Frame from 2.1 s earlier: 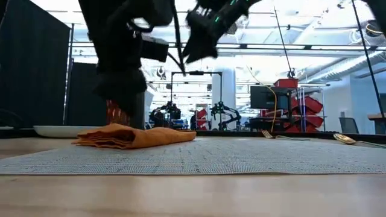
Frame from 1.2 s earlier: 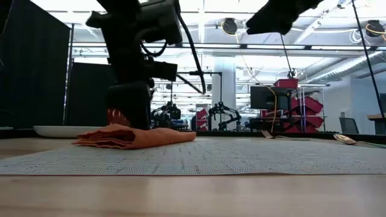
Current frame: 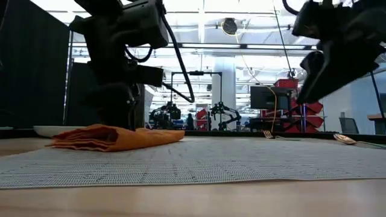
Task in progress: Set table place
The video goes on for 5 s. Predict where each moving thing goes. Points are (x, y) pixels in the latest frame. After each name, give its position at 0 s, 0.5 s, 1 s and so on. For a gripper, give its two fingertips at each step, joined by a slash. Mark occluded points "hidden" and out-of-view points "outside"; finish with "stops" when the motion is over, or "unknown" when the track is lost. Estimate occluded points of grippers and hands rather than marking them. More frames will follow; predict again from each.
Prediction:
folded orange napkin: (115, 137) (115, 137) (110, 137) (107, 137) (105, 137) (113, 137) (121, 137) stops
grey woven placemat: (192, 161) (192, 161) (191, 161) (190, 160) (190, 160) (197, 159) (206, 164) stops
left gripper: (127, 142)/(132, 140) (127, 142)/(132, 140) (123, 142)/(128, 140) (119, 142)/(124, 140) (118, 142)/(123, 140) (122, 142)/(127, 140) (127, 141)/(131, 139) (136, 133)/(141, 131) (110, 116)/(117, 112) (82, 116)/(95, 108) (62, 126)/(74, 117)
right gripper: (296, 101)/(300, 104) (314, 113)/(319, 117) (331, 138)/(336, 140) (343, 131)/(356, 129) (356, 147)/(372, 150) (369, 156)/(385, 158) (385, 157)/(385, 161) (385, 136)/(385, 138) (329, 124)/(340, 125) (271, 112)/(277, 116) (243, 105)/(247, 109)

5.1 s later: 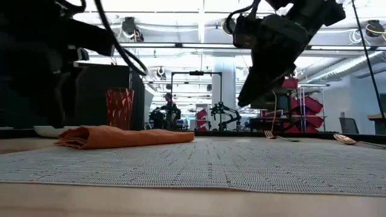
folded orange napkin: (121, 137) (121, 137) (121, 137) (121, 137) (121, 137) (126, 137) (131, 137) (136, 137) (142, 136) (141, 135) (137, 130)
left gripper: (58, 128)/(70, 118) (54, 126)/(71, 118) (49, 134)/(68, 119) (54, 140)/(70, 124) (59, 145)/(72, 129) (66, 146)/(77, 130) (74, 145)/(83, 131) (83, 145)/(93, 131) (93, 145)/(98, 136) (97, 141)/(101, 133) (96, 129)/(99, 123)
right gripper: (238, 103)/(241, 107) (233, 102)/(236, 105) (226, 97)/(229, 101) (223, 95)/(227, 98) (221, 92)/(224, 96) (220, 91)/(223, 95) (220, 91)/(223, 95) (217, 89)/(221, 92) (215, 87)/(220, 90) (217, 88)/(221, 91) (226, 100)/(230, 104)

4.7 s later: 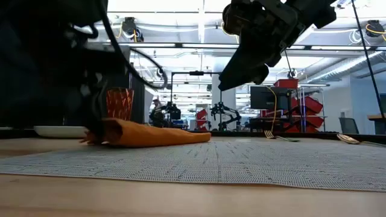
folded orange napkin: (141, 134) (134, 128) (132, 121) (131, 115) (127, 112) (121, 112) (122, 112) (125, 111) (129, 107) (127, 99) (114, 93)
left gripper: (98, 139)/(102, 132) (94, 122)/(98, 116) (95, 108)/(99, 103) (96, 94)/(100, 89) (94, 87)/(100, 82) (91, 84)/(99, 79) (93, 84)/(100, 78) (96, 84)/(103, 78) (105, 75)/(111, 68) (108, 63)/(114, 57) (97, 56)/(104, 51)
right gripper: (218, 88)/(221, 91) (232, 108)/(236, 112) (217, 115)/(222, 119) (202, 121)/(207, 125) (188, 130)/(194, 134) (176, 141)/(182, 144) (173, 137)/(178, 140) (172, 130)/(177, 133) (168, 126)/(173, 129) (164, 126)/(169, 129) (160, 125)/(165, 128)

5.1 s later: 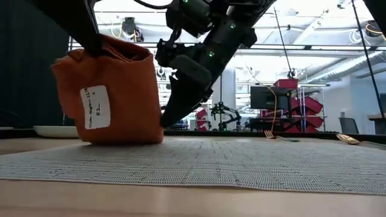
folded orange napkin: (111, 92) (92, 116) (85, 133) (81, 143) (81, 144) (81, 146) (87, 149) (96, 149) stops
left gripper: (94, 55)/(101, 51) (69, 95)/(77, 90) (69, 91)/(79, 88) (88, 103)/(97, 100) (109, 135)/(118, 130) (97, 151)/(109, 146) (97, 143)/(108, 137) (114, 108)/(121, 103) (132, 78)/(137, 76) (141, 64)/(144, 62) (141, 70)/(146, 69)
right gripper: (160, 124)/(165, 127) (169, 131)/(174, 134) (184, 138)/(189, 141) (199, 145)/(206, 148) (212, 150)/(224, 156) (221, 154)/(235, 159) (229, 148)/(245, 151) (234, 120)/(249, 118) (231, 92)/(240, 92) (230, 81)/(235, 84) (233, 82)/(237, 85)

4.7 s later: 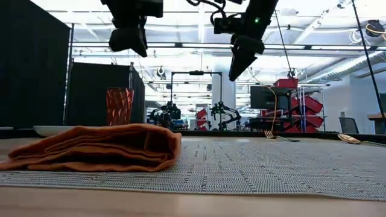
left gripper: (143, 57)/(147, 56) (140, 79)/(145, 77) (137, 100)/(144, 99) (133, 109)/(140, 107) (127, 81)/(132, 80) (133, 47)/(137, 46) outside outside (177, 13)/(181, 10) (158, 23)/(164, 20) (134, 35)/(144, 33)
right gripper: (229, 78)/(233, 81) (235, 85)/(239, 88) (242, 91)/(246, 95) (246, 97)/(250, 101) (228, 81)/(232, 84) (213, 66)/(216, 68) (184, 14)/(187, 16) (177, 0)/(180, 3) (179, 23)/(182, 27) (176, 36)/(179, 39) (172, 44)/(175, 47)

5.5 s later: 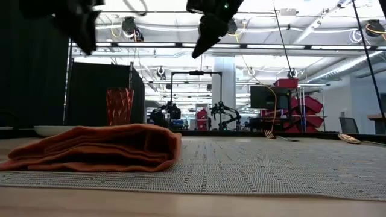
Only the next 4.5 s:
white plate: (74, 131) (74, 131) (74, 131) (74, 131) (74, 131) (74, 131) (75, 131) (84, 129) (90, 119) (92, 107)
left gripper: (87, 55)/(95, 50) (70, 83)/(76, 80) (88, 110)/(96, 107) (98, 125)/(107, 120) (98, 127)/(110, 119) (98, 132)/(110, 122) (99, 135)/(109, 125) (100, 134)/(106, 127) (98, 126)/(103, 119) (95, 115)/(99, 108)
right gripper: (192, 55)/(194, 58) (203, 14)/(206, 17) (211, 14)/(214, 17) (214, 16)/(217, 19) (225, 21)/(228, 24) outside outside outside outside outside

